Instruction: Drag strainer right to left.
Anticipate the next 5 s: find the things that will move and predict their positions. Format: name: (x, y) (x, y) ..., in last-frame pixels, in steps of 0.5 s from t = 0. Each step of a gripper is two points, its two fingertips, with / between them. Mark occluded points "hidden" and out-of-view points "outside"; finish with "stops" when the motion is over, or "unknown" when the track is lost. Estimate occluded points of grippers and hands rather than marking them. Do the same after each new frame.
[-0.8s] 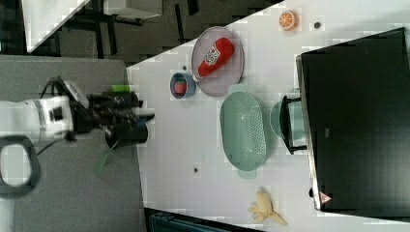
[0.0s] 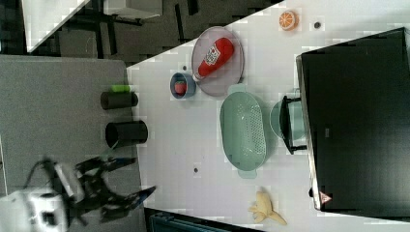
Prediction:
green oval strainer: (243, 131) (243, 131) (243, 131) (243, 131) (240, 133) (231, 136) (216, 139) (199, 143) (189, 144) (178, 144) (168, 146)
black robot gripper: (136, 160)/(156, 188) (196, 144)/(207, 171) (241, 131)/(246, 157) (240, 127)/(244, 153) (238, 126)/(240, 151) (231, 130)/(232, 154) (213, 133)/(214, 157) (197, 136)/(199, 159) (187, 135)/(189, 157) (178, 134)/(179, 155) (168, 137)/(170, 157)

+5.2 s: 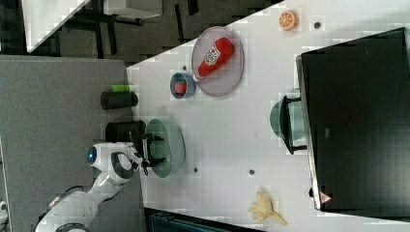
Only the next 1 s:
black robot gripper: (164, 139)/(167, 159) (168, 142)/(171, 162) (130, 122)/(139, 147)

